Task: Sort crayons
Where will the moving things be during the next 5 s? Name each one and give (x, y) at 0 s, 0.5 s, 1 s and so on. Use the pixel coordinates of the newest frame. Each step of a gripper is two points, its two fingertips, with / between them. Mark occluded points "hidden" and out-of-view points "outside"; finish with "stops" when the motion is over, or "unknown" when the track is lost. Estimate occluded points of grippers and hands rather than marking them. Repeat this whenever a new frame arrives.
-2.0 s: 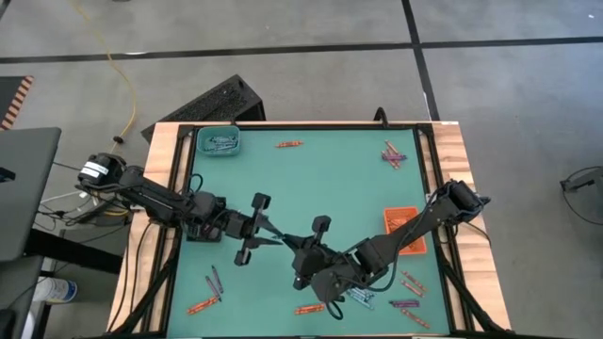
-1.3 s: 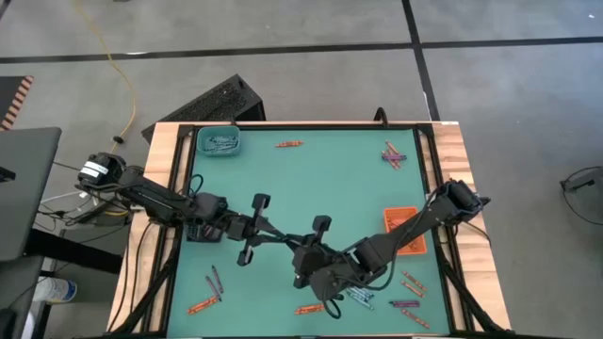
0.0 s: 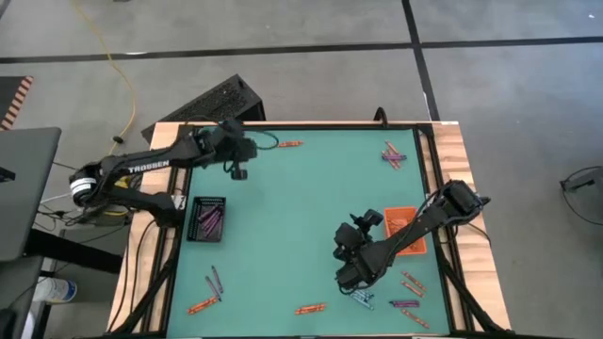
robot's left gripper: (252, 147)/(252, 147) (229, 132)/(229, 133) (224, 135)/(225, 140) (230, 118)/(233, 127) (246, 137)/(249, 147) (265, 180)/(265, 191) (266, 200)/(265, 211) (266, 206)/(265, 217) (266, 212)/(265, 223) stops
robot's right gripper: (343, 222)/(350, 213) (345, 229)/(353, 219) (347, 234)/(355, 225) (337, 262)/(341, 250) (318, 307)/(317, 293) (313, 309)/(311, 295) (314, 305)/(312, 292) (310, 313)/(309, 299) (314, 317)/(313, 306) (316, 310)/(315, 300) (318, 299)/(317, 289)

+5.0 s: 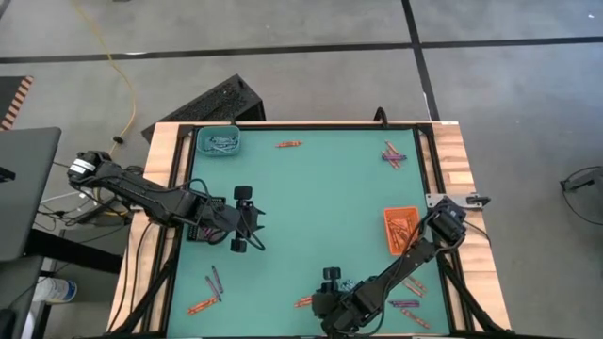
orange crayon: (312, 297) (304, 280) (299, 265) (297, 259) (295, 253) (293, 251) (292, 251) (298, 253) (310, 254) hidden hidden
robot's left gripper: (266, 214)/(265, 225) (266, 214)/(265, 225) (263, 213)/(262, 224) (258, 223)/(257, 233) (261, 227)/(259, 237) (261, 231)/(260, 241) (263, 231)/(262, 242) (263, 231)/(262, 242) (269, 231)/(267, 242) (278, 239)/(276, 250) (291, 252)/(289, 262)
robot's right gripper: (318, 299)/(317, 289) (314, 294)/(313, 284) (297, 279)/(296, 270) (296, 272)/(295, 263) (294, 255)/(292, 247) (298, 256)/(295, 248) (298, 256)/(298, 256) (304, 250)/(304, 250) (336, 241)/(336, 241) (367, 238)/(367, 238) (407, 239)/(407, 239)

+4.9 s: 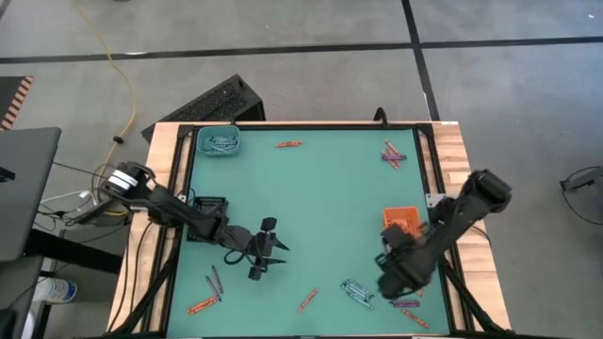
orange crayon: (307, 300) (307, 300) (307, 300) (307, 300) (307, 300) (307, 300) (307, 300) (307, 300) (306, 302) (314, 288) (325, 271)
robot's left gripper: (289, 251)/(287, 261) (296, 259)/(293, 270) (291, 269)/(288, 280) (287, 277)/(284, 288) (286, 272)/(284, 283) stops
robot's right gripper: (402, 238)/(402, 238) (407, 240)/(407, 240) (403, 239)/(409, 235) (372, 248)/(377, 240) (339, 278)/(339, 267) (325, 293)/(323, 280) (317, 307)/(314, 295) (314, 302)/(310, 291) (314, 305)/(310, 295) (313, 299)/(313, 299) (327, 273)/(327, 273)

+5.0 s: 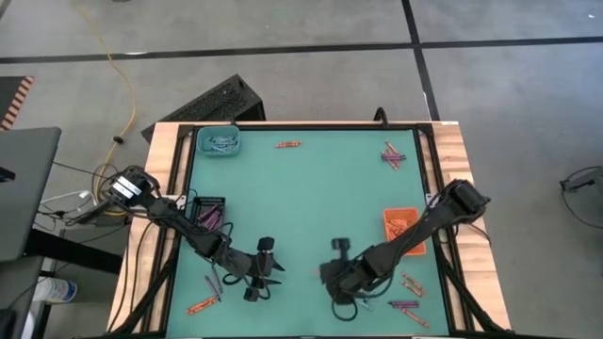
purple crayon: (218, 279) (218, 279) (218, 279) (218, 279) (218, 279) (218, 279) (218, 279) (218, 279) (224, 266) (235, 243) (215, 213)
robot's left gripper: (285, 272)/(282, 283) (285, 271)/(281, 282) (284, 271)/(281, 282) (284, 271)/(281, 282) (277, 268)/(274, 279) (242, 263)/(236, 273) (221, 269)/(215, 278) (223, 269)/(217, 276) (223, 274)/(223, 274) (233, 242)/(233, 242) (211, 214)/(211, 214)
robot's right gripper: (327, 273)/(327, 273) (380, 239)/(380, 239) (408, 236)/(408, 236) (405, 238)/(406, 237) (403, 238)/(409, 234) (392, 233)/(398, 229) (381, 232)/(386, 227) (379, 233)/(384, 228) (379, 234)/(384, 229) (377, 236)/(382, 231) (373, 239)/(378, 233)

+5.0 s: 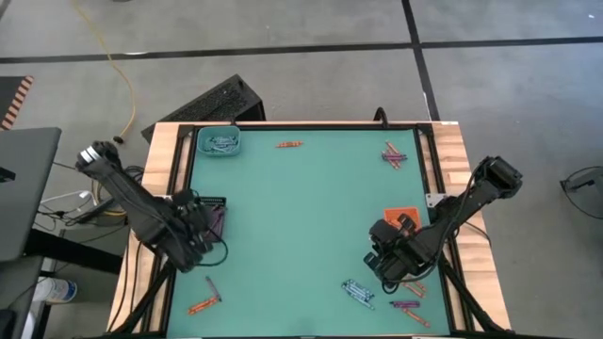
purple crayon: (213, 288) (213, 288) (213, 288) (213, 288) (213, 288) (213, 288) (213, 288) (213, 288) (215, 287) (222, 276) (227, 250)
robot's left gripper: (211, 214)/(211, 214) (207, 218)/(208, 219) (209, 215)/(210, 215) (208, 214)/(209, 214) (206, 212)/(210, 217) (222, 266)/(220, 272) (218, 292)/(215, 298) (215, 283)/(213, 289) (216, 280)/(214, 285) (221, 277)/(221, 278) (228, 249)/(228, 249)
robot's right gripper: (373, 239)/(378, 233) (369, 239)/(373, 233) (368, 238)/(372, 232) (368, 239)/(373, 233) (369, 239)/(373, 233) (365, 242)/(369, 236) stops

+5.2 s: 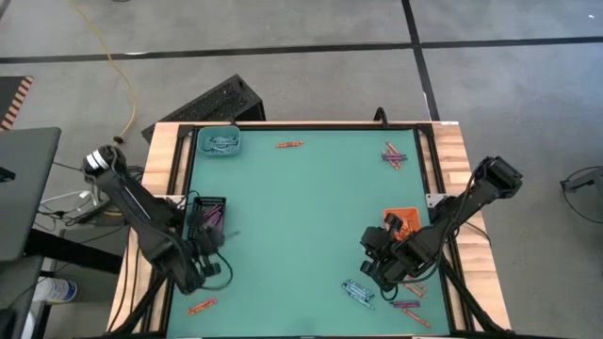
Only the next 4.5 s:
purple crayon: (226, 238) (213, 227) stops
robot's left gripper: (226, 238)/(226, 238) (206, 226)/(206, 226) (205, 223)/(206, 225) (205, 226)/(209, 232) (218, 274)/(218, 281) (215, 294)/(215, 303) (206, 304)/(207, 312) (203, 299)/(205, 307) (209, 297)/(210, 303) (212, 302)/(212, 302)
robot's right gripper: (361, 242)/(365, 235) (363, 245)/(366, 238) (362, 247)/(365, 240) (362, 247)/(365, 240) (360, 247)/(363, 240) (358, 250)/(361, 243) (358, 255)/(360, 248) stops

